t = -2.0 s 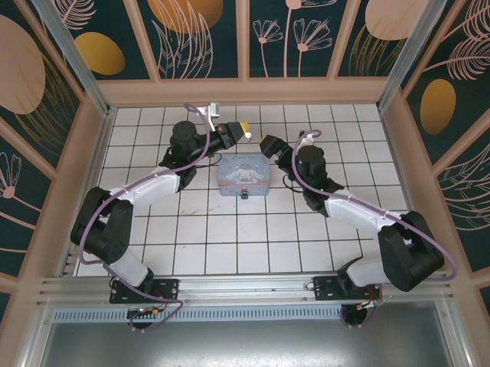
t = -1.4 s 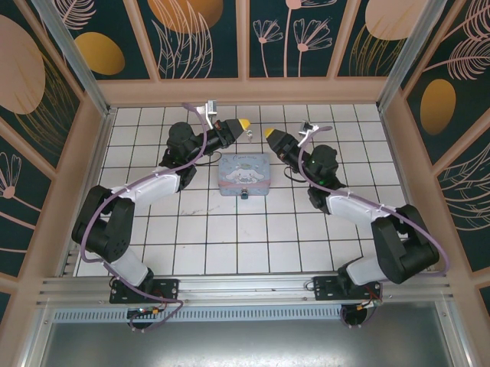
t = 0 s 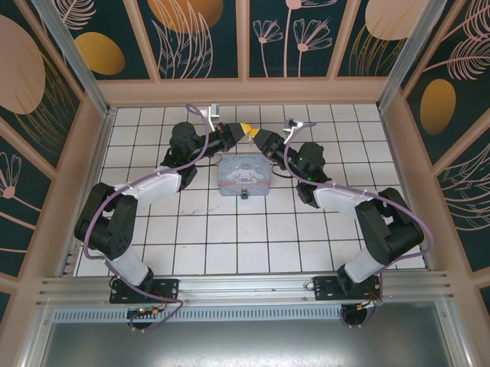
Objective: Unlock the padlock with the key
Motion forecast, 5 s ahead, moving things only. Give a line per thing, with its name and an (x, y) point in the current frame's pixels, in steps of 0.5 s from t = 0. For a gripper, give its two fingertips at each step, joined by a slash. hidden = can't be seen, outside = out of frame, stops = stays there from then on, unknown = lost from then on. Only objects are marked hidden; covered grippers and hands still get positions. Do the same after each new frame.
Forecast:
small silver key: (250, 137) (249, 136) (248, 136) (248, 136) (252, 142) (258, 151) (260, 157) (258, 160) (257, 162) stops
robot's left gripper: (249, 127)/(249, 127) (249, 127)/(249, 127) (249, 127)/(249, 127) (248, 128)/(249, 128) (245, 130)/(249, 125) (224, 137)/(236, 132) (222, 186)/(236, 185) (228, 194)/(242, 196) (233, 197)/(246, 199) (238, 196)/(250, 199) (240, 192)/(252, 195)
robot's right gripper: (251, 130)/(254, 133) (249, 133)/(250, 134) (249, 135)/(250, 137) (250, 137)/(250, 137) (251, 141)/(251, 141) (262, 148)/(262, 148) (264, 157)/(264, 157) (259, 159)/(260, 159) (260, 163)/(260, 164) stops

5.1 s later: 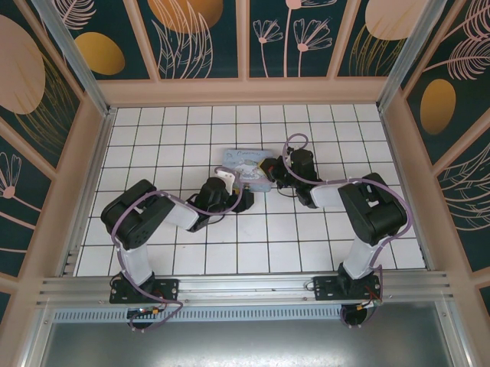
small silver key: (258, 164) (258, 164) (259, 164) (259, 164) (259, 164) (259, 164) (259, 164) (260, 164) (262, 171) (254, 196) (256, 199)
robot's left gripper: (240, 192)/(252, 195) (246, 188)/(258, 191) (250, 189)/(262, 190) (251, 191)/(261, 190) (252, 191)/(261, 188) (250, 190)/(257, 188) (250, 189)/(255, 187) (253, 187)/(255, 187) (251, 186)/(252, 185) (243, 188)/(244, 187) (249, 191)/(250, 190)
robot's right gripper: (260, 164)/(260, 164) (260, 164)/(260, 164) (260, 164)/(260, 164) (261, 164)/(261, 164) (261, 164)/(261, 164) (260, 164)/(261, 164) (260, 163)/(260, 163) (262, 163)/(262, 163) (264, 168)/(264, 168) (256, 194)/(256, 194) (259, 198)/(259, 199)

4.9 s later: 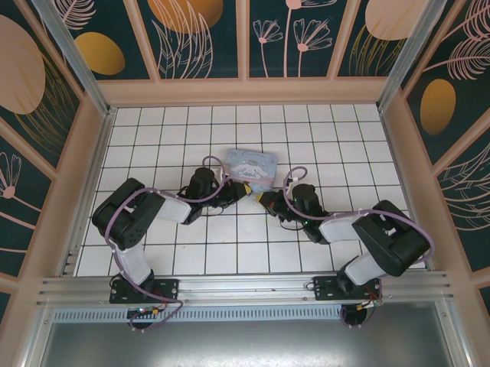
blue cartoon tin box: (251, 171) (257, 172) (257, 171) (256, 170) (254, 168) (252, 165) (246, 163) (241, 160) stops
small blue padlock: (249, 189) (253, 189) (253, 187) (252, 185) (251, 183) (248, 179) (245, 175) (242, 171) stops
small silver key: (255, 199) (259, 200) (258, 197) (257, 193) (255, 190) (253, 185) (250, 180) (247, 176) (246, 174) stops
robot's left gripper: (248, 191)/(249, 191) (252, 190)/(253, 189) (252, 188)/(253, 188) (252, 188)/(253, 188) (251, 186)/(251, 185) (249, 181)/(249, 180) (243, 174)/(244, 173) (242, 173)/(242, 172) stops
robot's right gripper: (258, 198)/(258, 198) (262, 200)/(263, 200) (263, 198)/(263, 198) (260, 193)/(261, 193) (259, 190)/(259, 190) (257, 184)/(257, 184) (251, 176)/(251, 176) (249, 175)/(249, 175) (248, 173)/(248, 173) stops

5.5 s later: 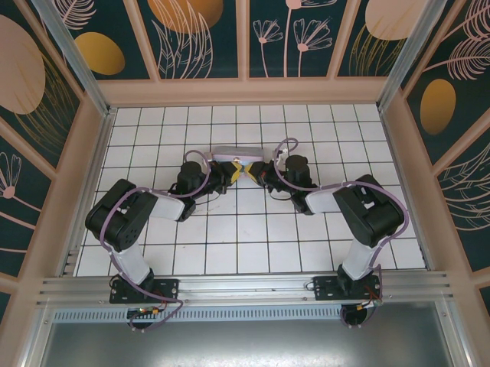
blue cartoon tin box: (238, 161) (244, 159) (251, 163) stops
small blue padlock: (239, 167) (243, 171) (247, 176) stops
small silver key: (243, 170) (246, 174) (250, 179) (248, 182) hidden hidden hidden hidden hidden hidden hidden
robot's left gripper: (241, 170)/(241, 168) (243, 174)/(244, 173) (248, 179)/(249, 178) (245, 183)/(246, 182) (245, 183)/(246, 182) (247, 180)/(247, 179) (246, 180)/(247, 178) (245, 178)/(246, 177) (243, 176)/(244, 175) (246, 179)/(246, 177) (246, 179)/(246, 178)
robot's right gripper: (246, 168)/(246, 168) (245, 166)/(248, 173) (249, 172)/(259, 183) (251, 178)/(267, 179) (253, 183)/(264, 178) (251, 185)/(262, 179) (251, 187)/(261, 180) (252, 184)/(258, 180) (249, 182)/(254, 180) (249, 178)/(262, 175) (252, 186)/(262, 180)

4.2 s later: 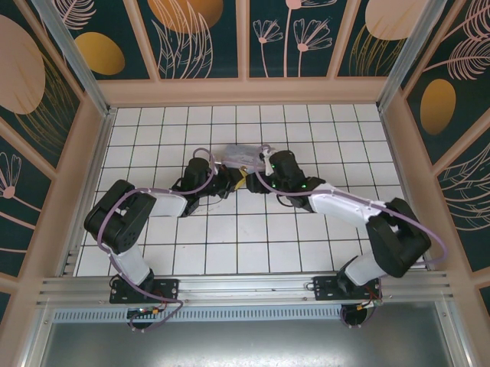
blue cartoon tin box: (248, 163) (249, 164) (249, 164) (248, 163) (246, 163) (246, 167) (242, 169) (238, 162) stops
small blue padlock: (244, 174) (245, 175) (245, 176) (243, 174) (242, 175) (241, 181) (238, 185) (246, 186) stops
robot's left gripper: (245, 177)/(246, 176) (246, 179)/(246, 178) (246, 179)/(246, 178) (245, 178)/(245, 176) (243, 179)/(244, 178) (243, 184)/(244, 183) (239, 191)/(239, 189) (236, 197)/(243, 190) (232, 182)/(246, 173) (221, 148)/(242, 143) (208, 144)/(231, 139)
robot's right gripper: (248, 179)/(261, 176) (249, 183)/(259, 179) (253, 185)/(262, 180) (251, 181)/(254, 179) (244, 186)/(255, 181) (243, 188)/(263, 186) (242, 186)/(258, 190) (247, 166)/(262, 174) (251, 168)/(265, 175) (254, 180)/(265, 181) (248, 186)/(257, 185)

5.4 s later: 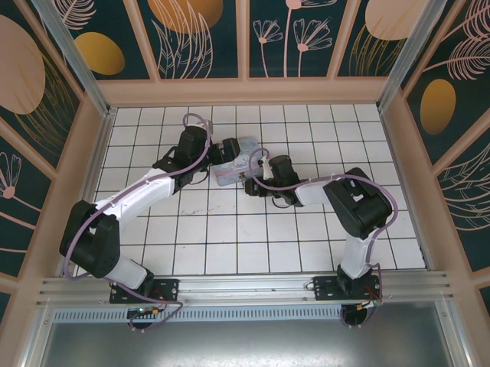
small blue padlock: (245, 183) (246, 184) (248, 185) (249, 186) (251, 188) (251, 187) (252, 186) (252, 185) (255, 183) (257, 179) (259, 177)
small silver key: hidden hidden hidden (247, 193) (247, 195) (248, 194) (249, 193) (249, 192) (251, 190) (254, 186) (256, 184)
robot's left gripper: (211, 150)/(235, 145) (212, 153)/(235, 148) (213, 156)/(235, 150) (206, 158)/(230, 152) (203, 166)/(227, 162) (204, 173)/(229, 171) (205, 172)/(230, 170) (205, 171)/(230, 169) (206, 170)/(231, 169) (208, 170)/(233, 168) (211, 169)/(235, 167)
robot's right gripper: (246, 186)/(255, 185) (245, 185)/(251, 185) (247, 187)/(247, 187) (250, 188)/(250, 188) (252, 191)/(252, 191) (252, 191)/(252, 191) (253, 190)/(253, 190) (252, 186)/(252, 186) (255, 185)/(255, 186) (258, 181)/(258, 181) (263, 173)/(263, 173)

